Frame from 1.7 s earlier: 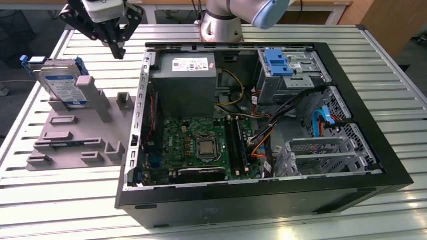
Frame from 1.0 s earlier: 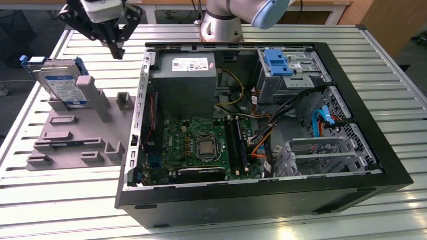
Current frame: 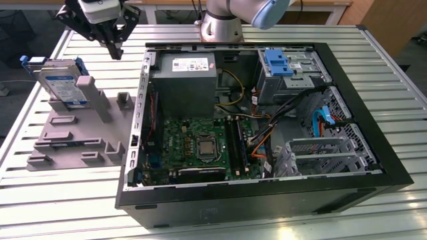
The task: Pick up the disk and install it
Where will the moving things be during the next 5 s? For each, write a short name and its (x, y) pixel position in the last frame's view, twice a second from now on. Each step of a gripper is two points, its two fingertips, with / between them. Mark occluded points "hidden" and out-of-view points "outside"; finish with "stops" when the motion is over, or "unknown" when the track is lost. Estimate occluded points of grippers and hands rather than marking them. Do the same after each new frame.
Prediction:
gripper: (121, 59)/(121, 59) (120, 59)/(120, 59) (119, 59)/(119, 59) (118, 59)/(118, 59) (118, 59)/(117, 59) (117, 59)/(117, 59) (116, 59)/(116, 59) (115, 59)/(115, 59) (114, 59)/(114, 59) (114, 57)/(113, 57) (107, 55)/(106, 55)

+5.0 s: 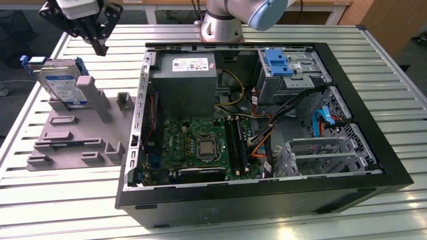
gripper: (107, 55)/(106, 55) (103, 55)/(102, 55) (102, 55)/(102, 55) (101, 55)/(101, 55) (100, 56)/(99, 56) (99, 56)/(99, 56) (99, 56)/(99, 56) (98, 56)/(98, 56) stops

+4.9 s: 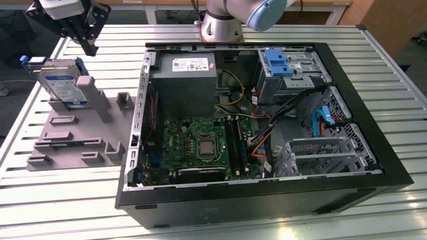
gripper: (96, 56)/(95, 55) (94, 55)/(93, 55) (93, 55)/(92, 55) (92, 55)/(92, 55) (92, 55)/(92, 55) (91, 55)/(91, 55) (90, 55)/(90, 55) (89, 55)/(89, 55) (87, 55)/(87, 55) (83, 53)/(83, 53) (79, 53)/(79, 53)

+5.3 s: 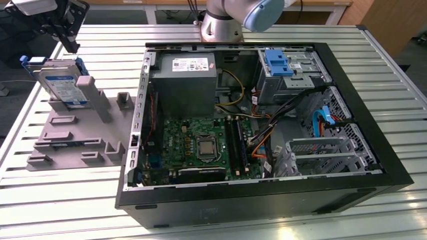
gripper: (77, 52)/(77, 52) (77, 52)/(76, 52) (73, 53)/(73, 53) (68, 53)/(68, 53) (65, 53)/(65, 53) (62, 53)/(62, 53) (59, 53)/(59, 53) (55, 53)/(55, 53) (51, 53)/(51, 53) (47, 53)/(47, 53) (43, 53)/(43, 53)

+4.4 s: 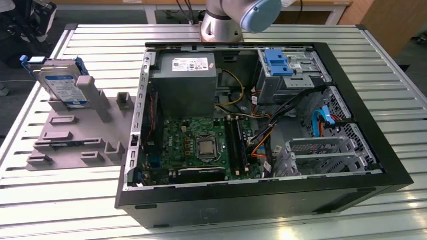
gripper: (48, 53)/(48, 53) (44, 53)/(44, 53) (40, 53)/(39, 53) (35, 52)/(35, 52) (33, 52)/(33, 52) stops

